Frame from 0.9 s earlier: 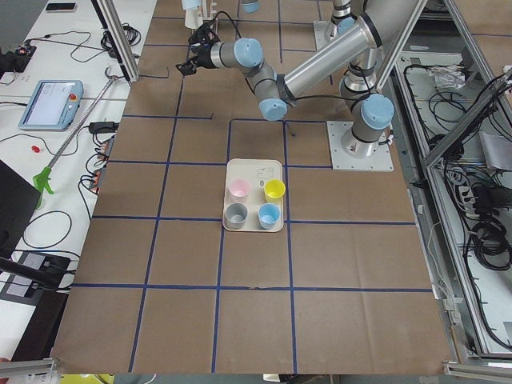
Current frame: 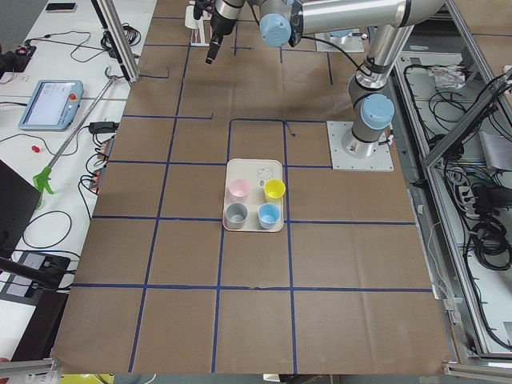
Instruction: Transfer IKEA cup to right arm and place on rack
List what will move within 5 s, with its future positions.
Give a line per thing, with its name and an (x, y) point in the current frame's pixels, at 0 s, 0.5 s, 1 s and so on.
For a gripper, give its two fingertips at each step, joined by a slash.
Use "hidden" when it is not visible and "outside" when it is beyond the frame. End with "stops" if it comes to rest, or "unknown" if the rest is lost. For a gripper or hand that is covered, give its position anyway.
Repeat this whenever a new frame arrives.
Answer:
robot's left gripper: (210, 63)/(214, 47) (232, 63)/(234, 46) (235, 69)/(236, 53) (236, 70)/(238, 54) (236, 68)/(238, 52) (236, 64)/(239, 49) (236, 64)/(238, 49) (235, 65)/(238, 49) (235, 65)/(238, 49) (235, 68)/(237, 52) (237, 70)/(238, 54)

